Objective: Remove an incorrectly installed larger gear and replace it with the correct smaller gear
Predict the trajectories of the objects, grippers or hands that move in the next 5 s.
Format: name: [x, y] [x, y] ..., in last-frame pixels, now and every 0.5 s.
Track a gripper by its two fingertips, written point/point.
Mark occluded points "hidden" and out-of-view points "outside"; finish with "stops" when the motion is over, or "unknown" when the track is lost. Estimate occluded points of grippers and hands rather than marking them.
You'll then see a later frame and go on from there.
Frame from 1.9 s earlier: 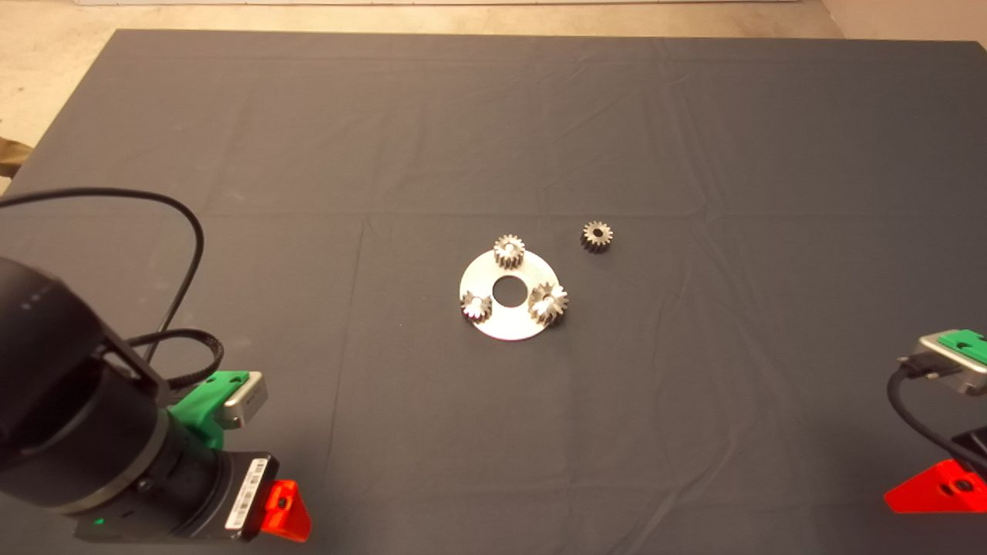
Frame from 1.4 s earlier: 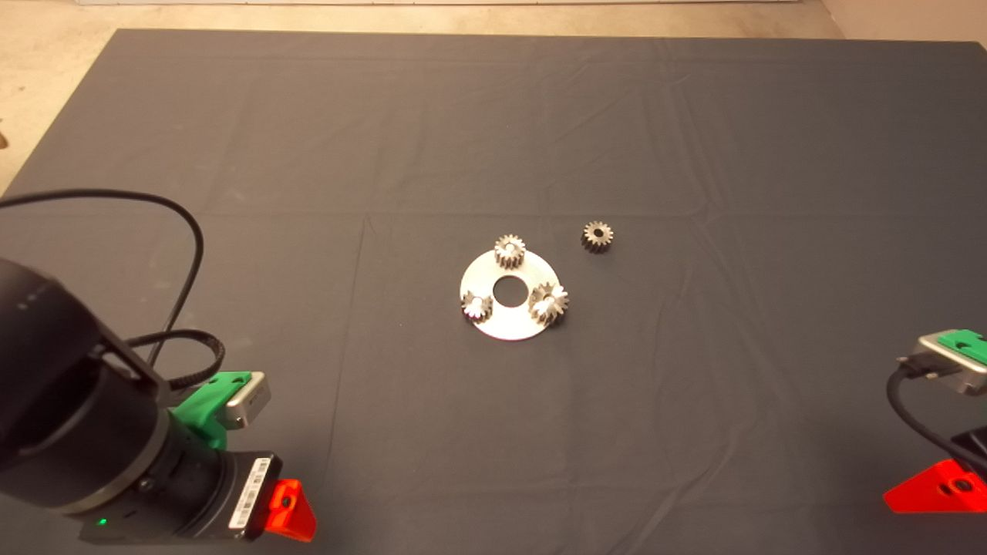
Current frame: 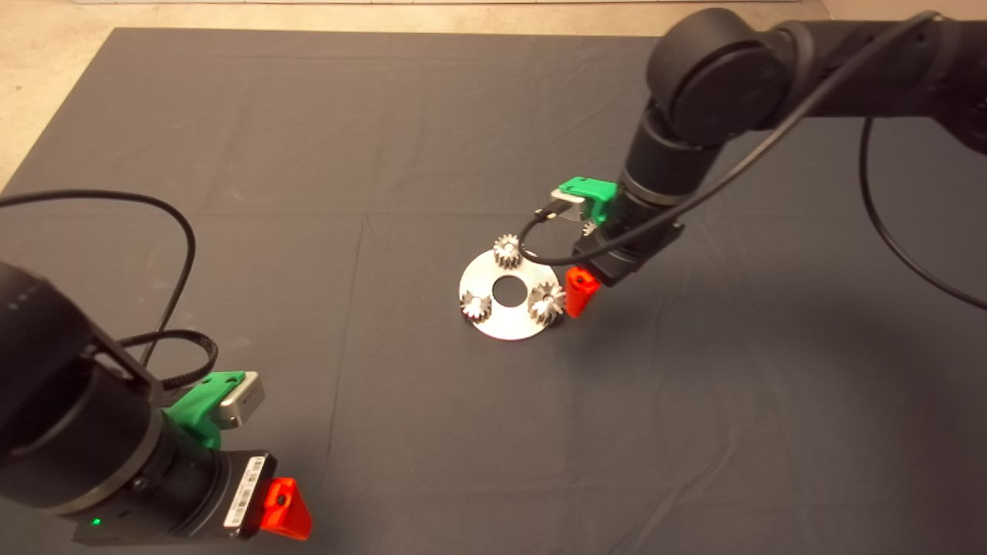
robot's right gripper: [579, 314]/[632, 275] [525, 317]/[574, 273] [523, 323]/[563, 273] [542, 316]/[576, 266] [545, 327]/[577, 276] [544, 327]/[575, 276] [540, 330]/[566, 282] [538, 330]/[561, 286] [540, 327]/[561, 287] [537, 326]/[555, 291] [537, 323]/[554, 291]

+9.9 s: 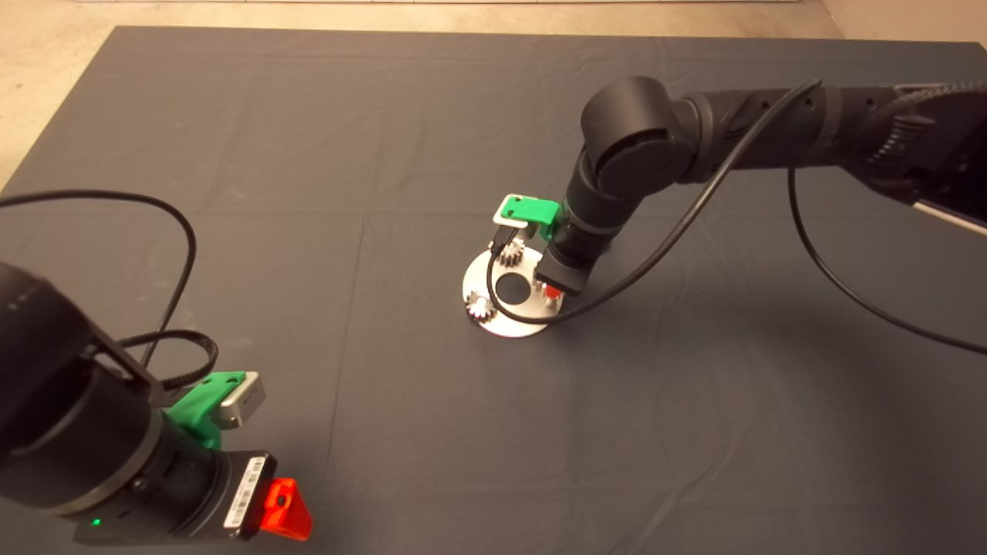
large steel gear: [549, 282] [585, 280] [620, 277] [656, 290] [668, 312] [666, 315] [665, 316] [668, 320] [673, 327] [678, 334] [683, 336]
robot's right gripper: [551, 293]/[563, 267] [564, 276]/[577, 251] [625, 294]/[638, 269] [665, 305]/[678, 281] [670, 332]/[683, 309] [668, 329]/[681, 306] [665, 330]/[679, 307] [665, 330]/[679, 306] [664, 330]/[680, 303] [662, 333]/[681, 301] [641, 320]/[663, 287]

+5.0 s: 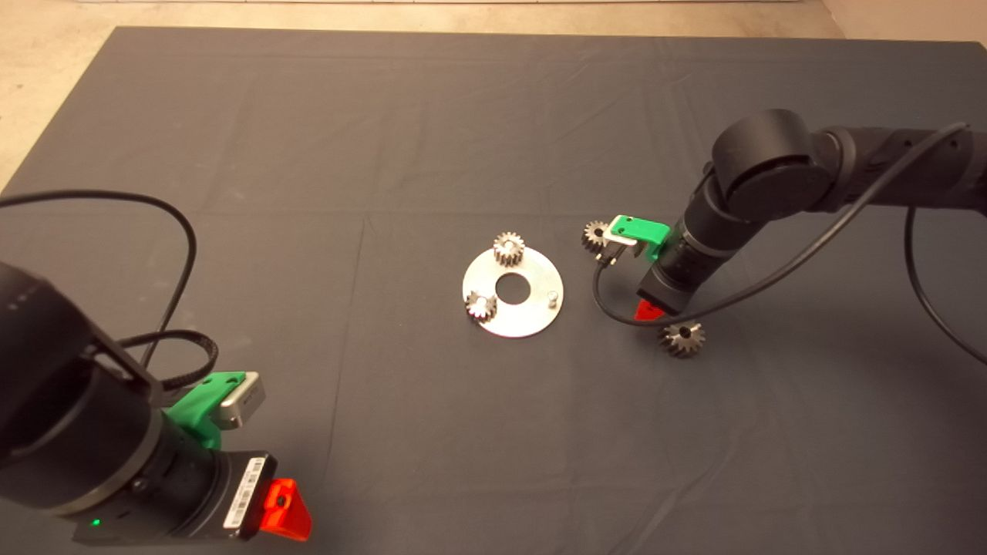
robot's right gripper: [641, 320]/[663, 287] [628, 296]/[656, 262] [626, 260]/[664, 226] [615, 252]/[656, 216] [615, 254]/[656, 219] [612, 271]/[651, 236] [608, 269]/[647, 233] [598, 260]/[638, 226] [580, 252]/[623, 224] [583, 255]/[626, 227] [587, 247]/[631, 220]

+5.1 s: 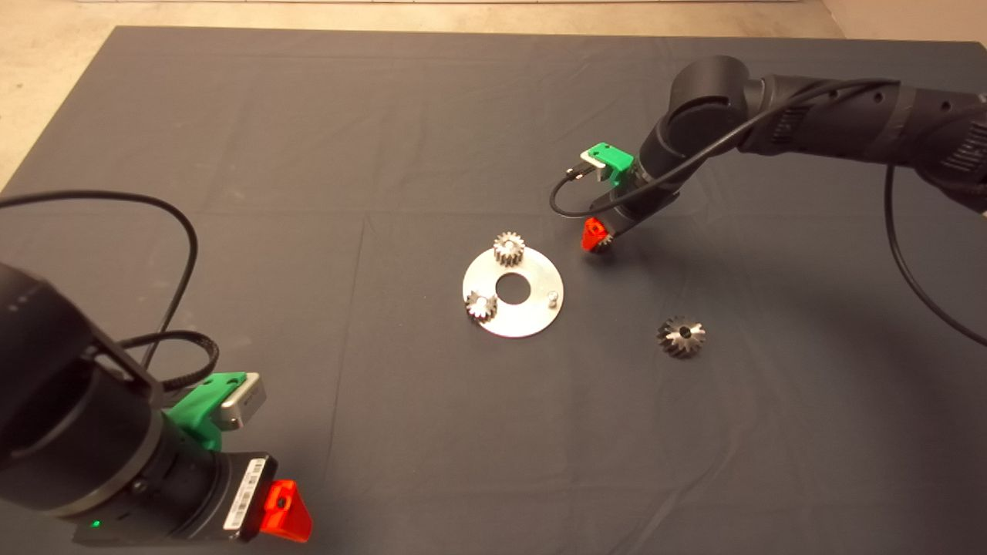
robot's right gripper: [586, 246]/[630, 220] [581, 245]/[624, 219] [582, 247]/[622, 223] [583, 250]/[620, 227] [586, 248]/[619, 228] [588, 248]/[620, 230] [587, 248]/[615, 232] [579, 243]/[607, 228] stops

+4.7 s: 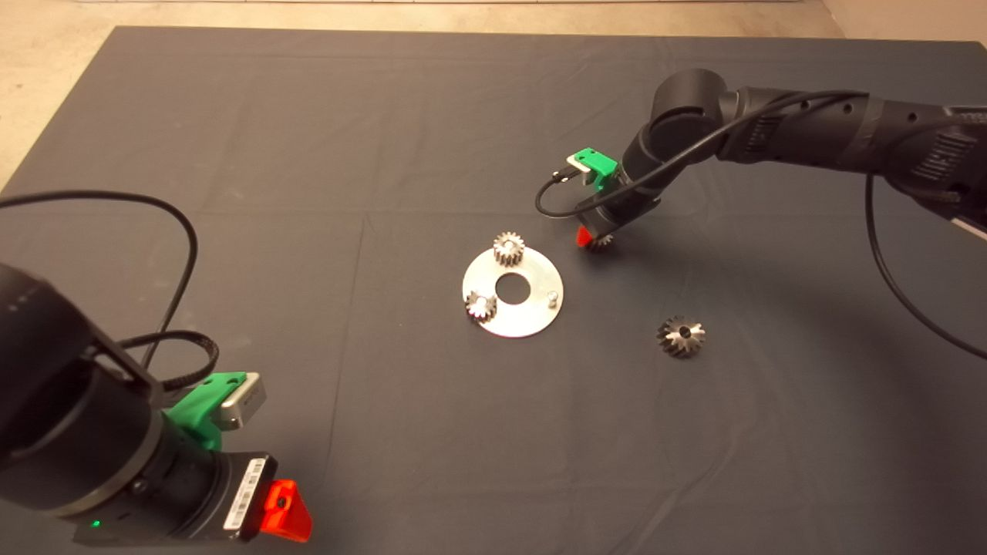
small steel gear: [597, 236] [597, 236] [597, 236] [598, 236] [605, 233] [615, 230] [618, 228] [614, 227] [607, 229] [587, 244] [580, 248]
robot's right gripper: [581, 243]/[604, 230] [582, 242]/[603, 230] [583, 242]/[603, 231] [585, 240]/[604, 229] [589, 241]/[607, 230] [595, 243]/[612, 231] [614, 219]/[631, 205] [595, 229]/[611, 214] [597, 235]/[612, 219] [586, 245]/[600, 228] [560, 262]/[574, 242]

